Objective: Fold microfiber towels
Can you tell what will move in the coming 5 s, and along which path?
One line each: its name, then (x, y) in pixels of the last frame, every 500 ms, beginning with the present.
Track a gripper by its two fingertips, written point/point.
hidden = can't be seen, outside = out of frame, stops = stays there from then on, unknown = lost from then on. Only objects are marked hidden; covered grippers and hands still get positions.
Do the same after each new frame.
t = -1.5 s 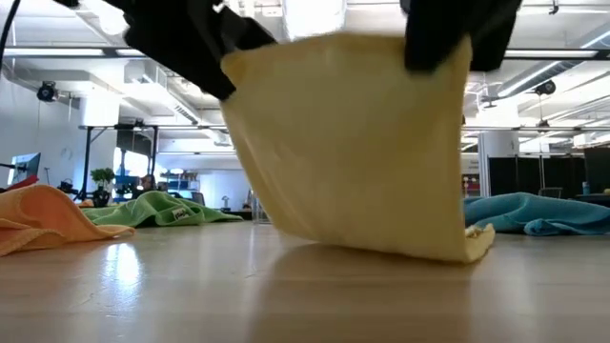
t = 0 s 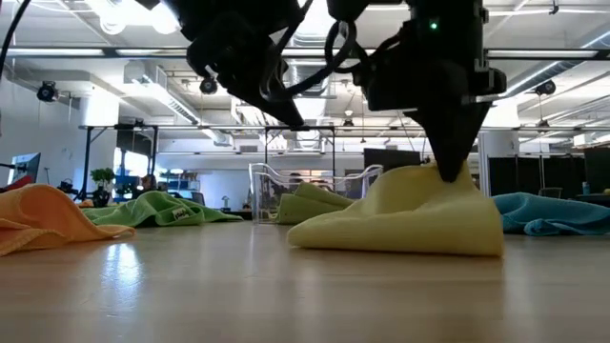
yellow microfiber towel: (410, 217) (408, 222) (406, 227) (404, 232) (404, 232) (404, 232) (405, 232) (403, 230) (387, 204) (350, 151) (318, 106)
robot's left gripper: (300, 125)/(300, 125) (291, 132)/(291, 132) (283, 139)/(281, 139) (286, 125)/(271, 123) (305, 190)/(289, 195) (324, 224)/(310, 233) (324, 250)/(313, 263) (331, 251)/(331, 251) (307, 187)/(307, 187) (289, 90)/(289, 90) (272, 50)/(272, 50)
robot's right gripper: (455, 178)/(455, 178) (449, 181)/(454, 177) (484, 129)/(490, 125) (479, 114)/(476, 116) (457, 164)/(447, 166) (453, 205)/(444, 204) (461, 268)/(456, 257) (450, 253)/(450, 253) (431, 176)/(431, 176) (381, 87)/(381, 87) (328, 48)/(329, 48)

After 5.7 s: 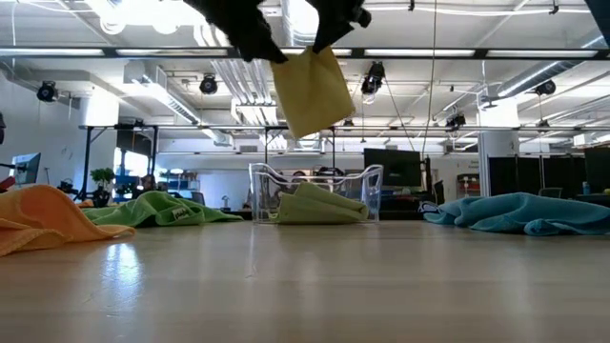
yellow microfiber towel: (312, 91) (313, 122) (310, 151) (307, 170) (310, 177) (312, 182) (313, 187) (317, 189) (321, 192) (320, 193) (310, 192)
clear plastic bin: (315, 194) (315, 194) (315, 194) (315, 194) (315, 194) (315, 194) (315, 194) (315, 194) (315, 194) (311, 194) (299, 194)
folded yellow-green towels: (319, 206) (319, 206) (319, 206) (319, 206) (319, 206) (319, 206) (319, 206) (319, 206) (319, 206) (315, 206) (304, 206)
robot's left gripper: (285, 59)/(285, 60) (292, 93)/(292, 93) (290, 122)/(290, 122) (287, 143)/(287, 143) (290, 150)/(290, 150) (290, 156)/(290, 156) (287, 159)/(287, 159) (285, 169)/(285, 169) (283, 161)/(283, 162) (271, 162)/(271, 163) (253, 173)/(253, 174)
robot's right gripper: (315, 53)/(316, 53) (316, 90)/(316, 90) (318, 121)/(318, 121) (324, 150)/(324, 150) (337, 160)/(337, 160) (340, 178)/(340, 178) (342, 180)/(342, 180) (342, 183)/(342, 183) (346, 174)/(344, 176) (351, 144)/(350, 146) (365, 127)/(366, 129)

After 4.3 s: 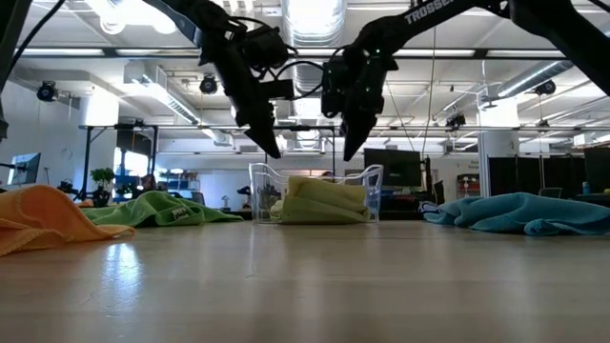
yellow microfiber towel: (324, 193) (314, 193) (304, 192) (297, 191) (297, 191) (308, 193) (323, 193) stops
clear plastic bin: (315, 194) (304, 194) (292, 194) (285, 193) (286, 193) (297, 194) (313, 194) stops
folded yellow-green towels: (319, 206) (308, 206) (297, 207) (291, 207) (291, 207) (301, 208) (318, 207) stops
robot's left gripper: (277, 156)/(277, 157) (260, 165)/(260, 166) (254, 176)/(254, 178) (233, 142)/(232, 143) (198, 167)/(196, 165) (230, 190)/(229, 190) (242, 186)/(244, 188) (224, 180)/(226, 181) (196, 153)/(198, 153) (150, 162)/(151, 159) (107, 178)/(107, 173)
robot's right gripper: (347, 158)/(346, 160) (357, 125)/(358, 127) (369, 142)/(371, 144) (369, 152)/(370, 154) (369, 152)/(370, 154) (373, 152)/(374, 154) (380, 152)/(381, 154) (386, 139)/(388, 141) (383, 94)/(384, 98) (381, 71)/(382, 76) (406, 77)/(408, 83)

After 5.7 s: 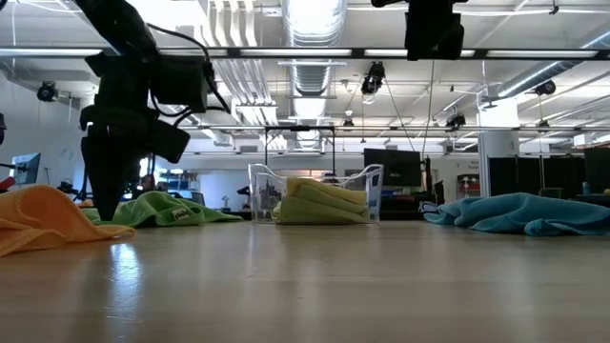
orange microfiber towel: (43, 221) (43, 221) (43, 221) (43, 221) (43, 221) (43, 221) (43, 221) (49, 215) (59, 205) (69, 195) (83, 186)
robot's left gripper: (104, 217)/(104, 215) (94, 201)/(91, 195) (119, 139)/(112, 130) (97, 154)/(91, 145) (106, 201)/(102, 197) (121, 219)/(119, 219) (105, 236)/(102, 235) (104, 242)/(104, 242) (132, 197)/(132, 197) (154, 126)/(154, 126) (174, 92)/(174, 92)
robot's right gripper: (410, 51)/(411, 59) (397, 44)/(398, 53) (394, 46)/(395, 55) (383, 39)/(385, 48) (384, 30)/(385, 40) (385, 38)/(386, 48) (387, 43)/(389, 53) (387, 43)/(389, 53) (386, 43)/(388, 52) (320, 50)/(323, 62) (245, 73)/(256, 95)

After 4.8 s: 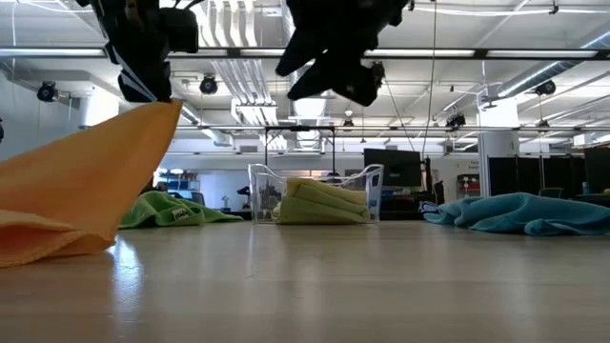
orange microfiber towel: (76, 189) (93, 181) (93, 173) (93, 173) (112, 179) (118, 179) (143, 185) (152, 184) (156, 183) stops
robot's left gripper: (168, 105)/(168, 105) (184, 72)/(184, 72) (190, 56)/(190, 56) (189, 56)/(189, 56) (198, 35)/(198, 35) (199, 32)/(199, 32) (208, 25)/(208, 25) (208, 27)/(208, 27) stops
robot's right gripper: (281, 76)/(290, 96) (220, 66)/(230, 85) (209, 60)/(220, 76) (180, 87)/(193, 103) (159, 93)/(173, 111) (166, 114)/(181, 131) (167, 145)/(184, 162) (187, 187)/(205, 202) (207, 213)/(227, 226) (212, 218)/(232, 231) (213, 220)/(232, 233)

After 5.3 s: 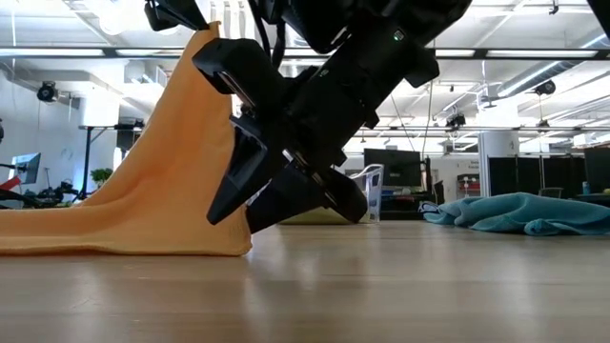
orange microfiber towel: (158, 183) (176, 181) (193, 168) (232, 147) (279, 127) (298, 110) (308, 128) (305, 163) (301, 198) (304, 204) (310, 202)
robot's left gripper: (208, 31)/(208, 31) (208, 31)/(208, 31) (205, 27)/(205, 27) (201, 24)/(201, 24) outside outside outside (163, 21)/(163, 21) (180, 116)/(180, 116) (177, 149)/(177, 149) (159, 161)/(159, 161)
robot's right gripper: (214, 220)/(232, 233) (225, 228)/(226, 228) (287, 153)/(287, 153) (327, 27)/(327, 27) outside outside outside outside (409, 118)/(409, 118) (397, 146)/(397, 146) (410, 124)/(410, 125)

